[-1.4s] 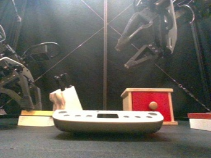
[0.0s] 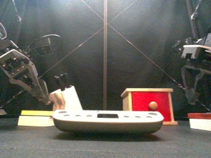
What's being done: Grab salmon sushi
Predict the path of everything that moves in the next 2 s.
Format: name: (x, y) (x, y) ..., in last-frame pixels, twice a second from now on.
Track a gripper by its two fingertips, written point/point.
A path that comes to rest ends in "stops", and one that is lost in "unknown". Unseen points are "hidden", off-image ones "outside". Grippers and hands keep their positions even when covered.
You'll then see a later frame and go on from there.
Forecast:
left gripper: (47, 105)/(50, 103) (47, 105)/(51, 104) (47, 106)/(51, 104) (50, 104)/(53, 102) (53, 101)/(57, 99)
right gripper: (192, 104)/(195, 103) (199, 119)/(199, 114) (204, 129)/(202, 123) (207, 130)/(204, 125) (209, 130)/(205, 126)

